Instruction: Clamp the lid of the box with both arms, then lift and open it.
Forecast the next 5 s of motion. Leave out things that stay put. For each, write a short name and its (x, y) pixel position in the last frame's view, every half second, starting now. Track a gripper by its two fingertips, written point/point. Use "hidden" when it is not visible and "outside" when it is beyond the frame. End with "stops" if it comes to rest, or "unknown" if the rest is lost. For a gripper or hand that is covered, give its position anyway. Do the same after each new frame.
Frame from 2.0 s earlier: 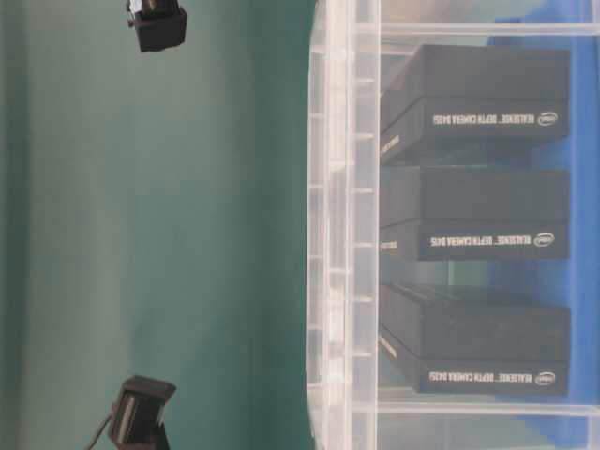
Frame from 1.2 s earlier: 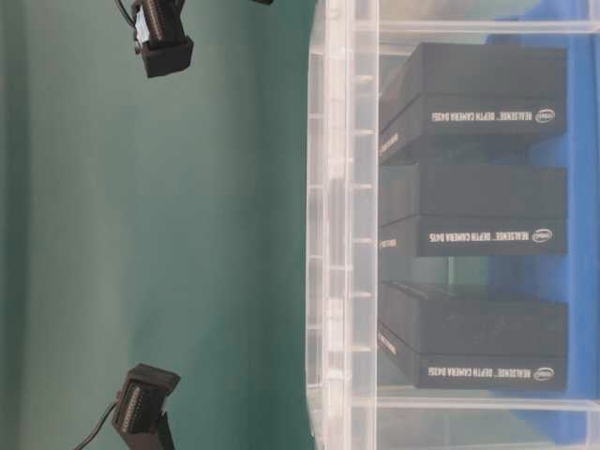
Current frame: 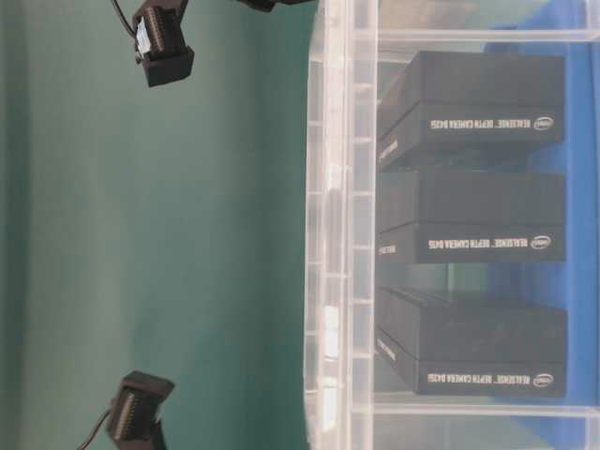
clear plastic lid: (325, 223) (318, 224) (300, 225) (272, 225) (257, 225) (251, 225) (244, 225) (248, 225) (259, 225) (295, 225) (398, 225)

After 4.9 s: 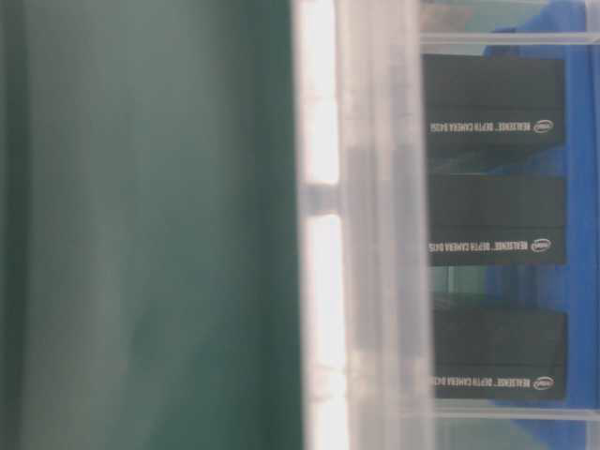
clear plastic lid: (366, 225) (520, 225) hidden hidden hidden hidden hidden hidden hidden hidden hidden

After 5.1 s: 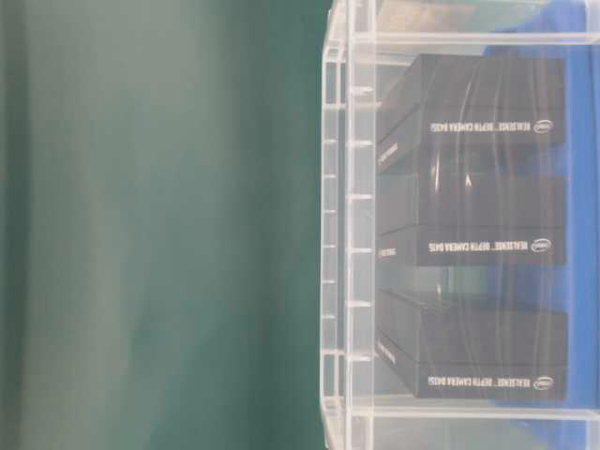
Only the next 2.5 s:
right gripper: outside outside (202, 4)/(206, 1) (199, 11)/(205, 7) (196, 19)/(204, 13) (194, 24)/(203, 18)

